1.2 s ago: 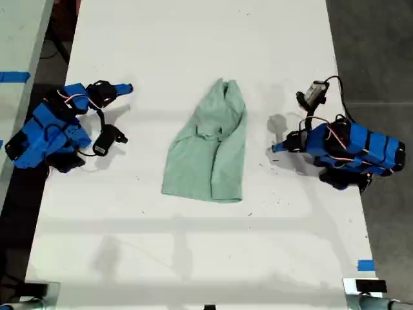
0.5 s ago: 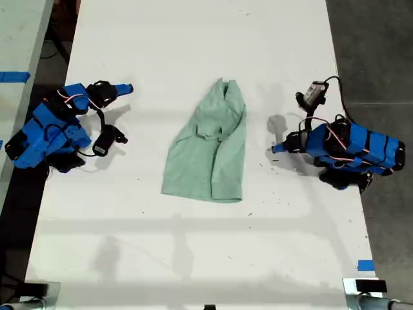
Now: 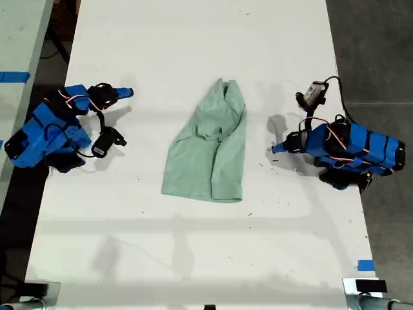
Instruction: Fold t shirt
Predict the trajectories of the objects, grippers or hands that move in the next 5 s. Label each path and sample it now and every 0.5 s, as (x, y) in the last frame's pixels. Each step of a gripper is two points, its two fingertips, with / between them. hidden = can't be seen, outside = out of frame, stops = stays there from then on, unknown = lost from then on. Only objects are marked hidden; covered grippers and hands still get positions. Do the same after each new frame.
robot's left gripper: (132, 89)/(132, 89) (163, 108)/(170, 109) (171, 151)/(181, 154) (174, 155)/(175, 155) (179, 153)/(179, 153) (203, 149)/(203, 149) (215, 156)/(221, 158) (186, 89)/(186, 89) (157, 99)/(157, 99) (140, 91)/(140, 91) (137, 90)/(137, 90)

